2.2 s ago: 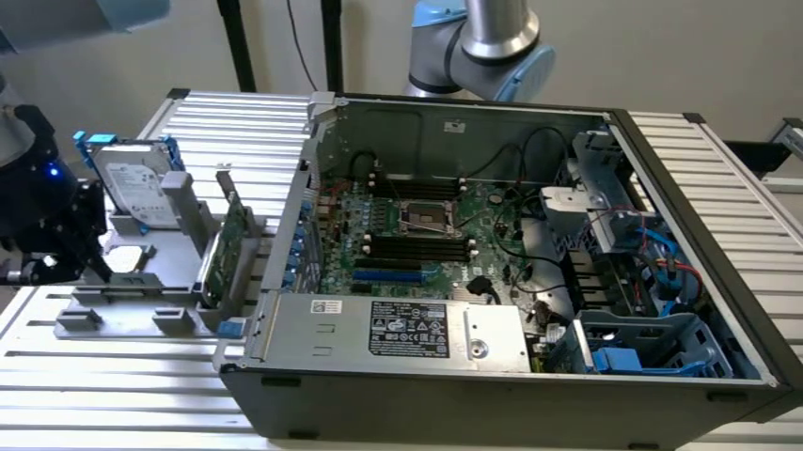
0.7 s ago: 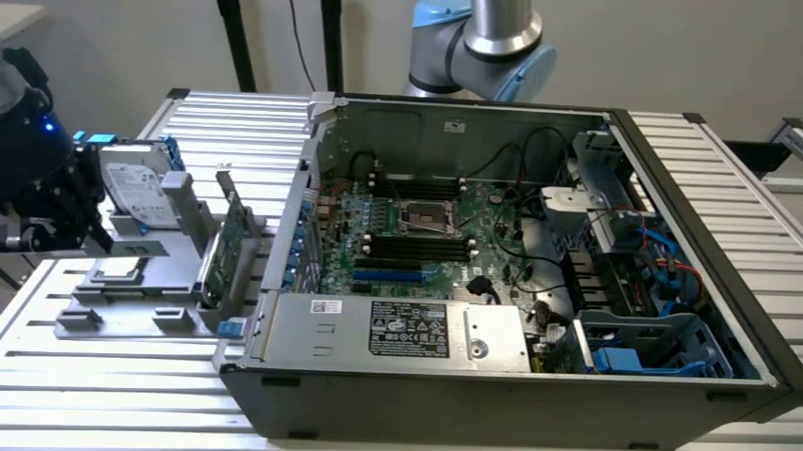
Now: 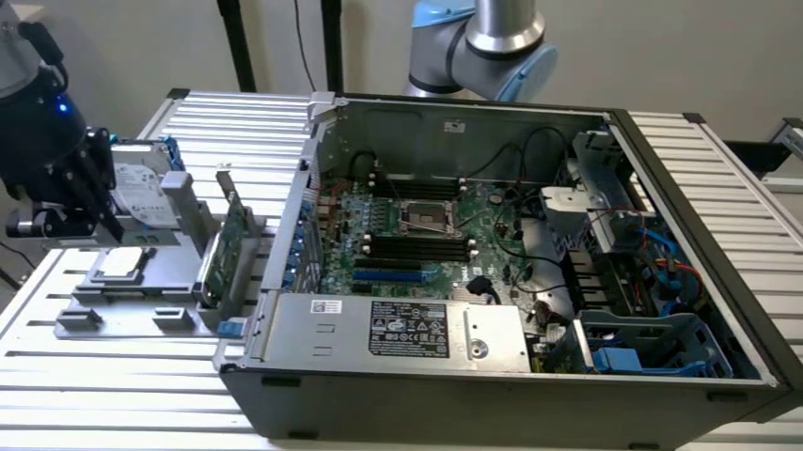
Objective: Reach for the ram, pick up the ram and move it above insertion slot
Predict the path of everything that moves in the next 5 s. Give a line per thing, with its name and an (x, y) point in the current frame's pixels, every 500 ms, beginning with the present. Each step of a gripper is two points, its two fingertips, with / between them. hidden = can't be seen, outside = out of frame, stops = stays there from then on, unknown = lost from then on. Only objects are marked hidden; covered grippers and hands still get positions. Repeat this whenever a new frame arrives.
green RAM stick: (95, 238) (103, 227) (107, 220) (111, 216) (121, 207) (135, 193) (149, 182) (165, 173) (184, 169) (206, 166) (229, 163)
black robot gripper: (112, 241)/(115, 233) (117, 229)/(121, 221) (120, 221)/(124, 214) (124, 219)/(127, 211) (133, 209)/(137, 202) (147, 196)/(150, 188) (159, 185)/(162, 178) (172, 177)/(175, 169) (190, 171)/(192, 164) (211, 169)/(214, 161) (235, 167)/(237, 159)

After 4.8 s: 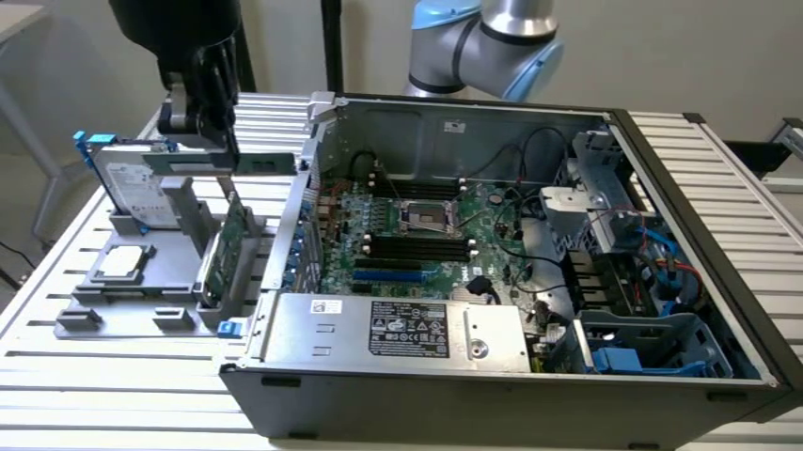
green RAM stick: (220, 164) (244, 163) (267, 160) (290, 156) (312, 153) (328, 147) (342, 140) (358, 135) (372, 130) (384, 130) (396, 129)
black robot gripper: (225, 168)/(227, 160) (250, 166)/(252, 158) (274, 163)/(276, 155) (295, 159)/(297, 151) (317, 155)/(319, 148) (334, 149)/(336, 142) (350, 143)/(351, 135) (365, 138)/(366, 130) (379, 134)/(380, 126) (391, 133)/(392, 126) (403, 132)/(404, 125)

